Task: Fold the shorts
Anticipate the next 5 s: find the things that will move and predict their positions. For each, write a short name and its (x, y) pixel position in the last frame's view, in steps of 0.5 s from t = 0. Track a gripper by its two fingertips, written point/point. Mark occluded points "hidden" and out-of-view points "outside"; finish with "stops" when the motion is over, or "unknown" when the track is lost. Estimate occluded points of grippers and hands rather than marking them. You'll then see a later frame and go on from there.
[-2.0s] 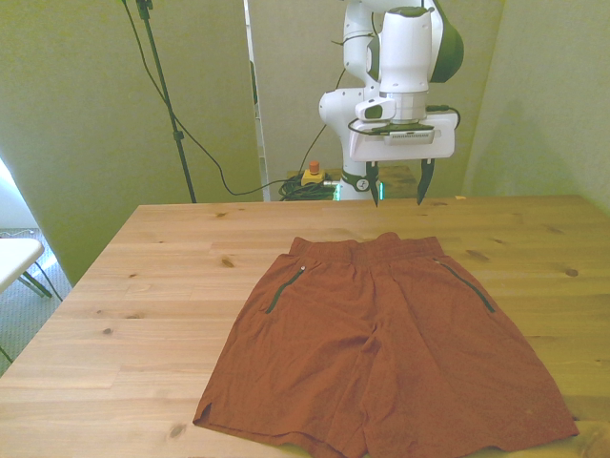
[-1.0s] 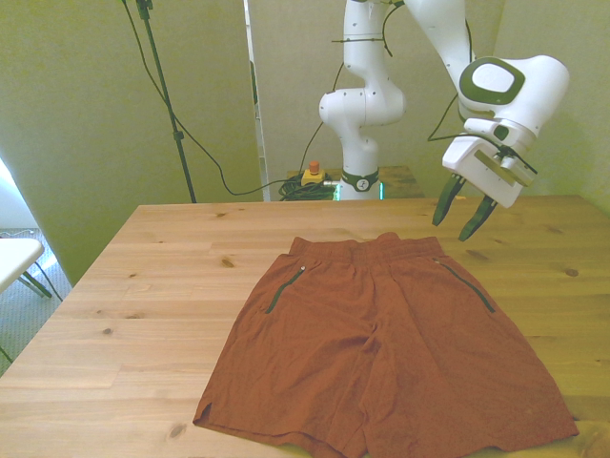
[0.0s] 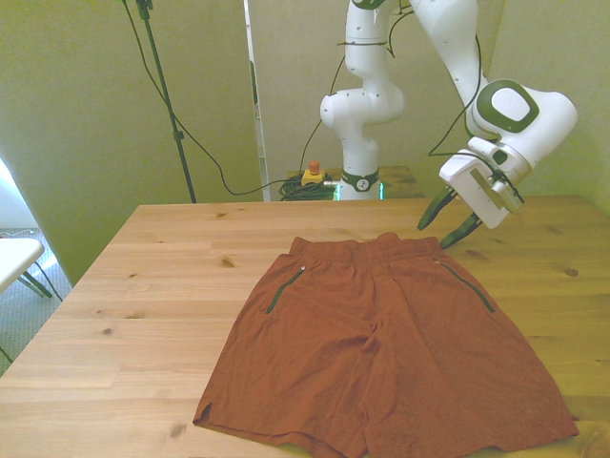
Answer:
rust-brown shorts: (381, 353) (381, 353) (381, 353) (382, 351) (382, 349) (372, 346) (350, 345) (340, 348) (340, 352) (342, 353) (345, 355)
gripper: (422, 227)/(442, 245) (421, 228)/(442, 246) (425, 235)/(437, 246) (425, 242)/(430, 246) (431, 232)/(431, 232) (385, 200)/(385, 200) (317, 201)/(317, 201) (302, 232)/(302, 232) (294, 247)/(307, 250) (301, 216)/(334, 226) (397, 254)/(433, 265)

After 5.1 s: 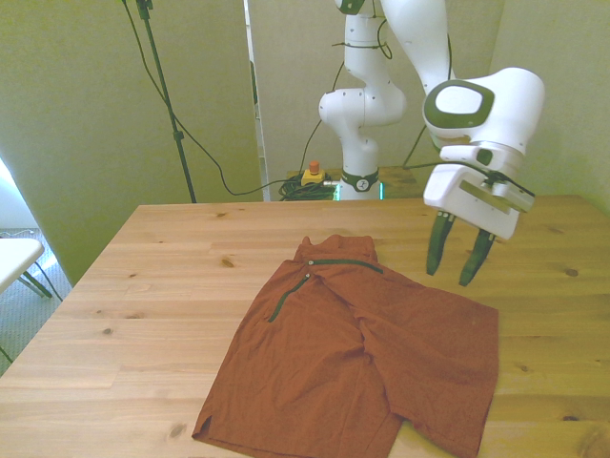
rust-brown shorts: (345, 355) (345, 355) (345, 355) (345, 355) (345, 355) (345, 355) (345, 355) (345, 355) (343, 355) (340, 356) (323, 358)
gripper: (419, 266)/(452, 277) (456, 275)/(477, 285) (468, 292)/(483, 301) (467, 297)/(483, 306) (477, 299)/(494, 313) (476, 321)/(495, 332) (466, 323)/(486, 333) (463, 325)/(476, 331) (465, 329)/(469, 331) (466, 324)/(466, 325) (365, 302)/(365, 302)

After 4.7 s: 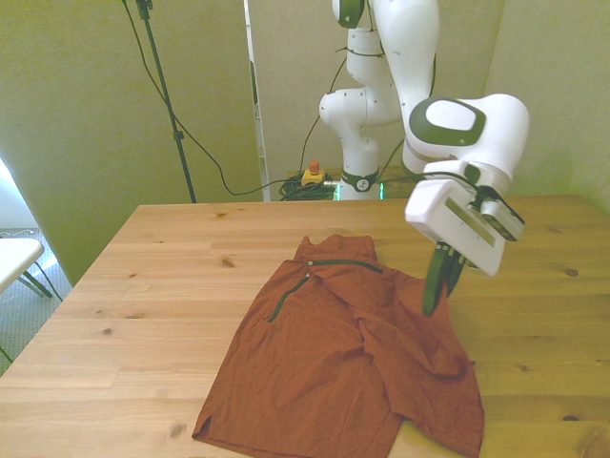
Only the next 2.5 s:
rust-brown shorts: (339, 356) (312, 360) (302, 361) stops
gripper: (442, 314)/(442, 314) (318, 301)/(318, 301) (228, 316)/(228, 316) (179, 313)/(192, 322) (214, 274)/(248, 289) (352, 222)/(398, 221)

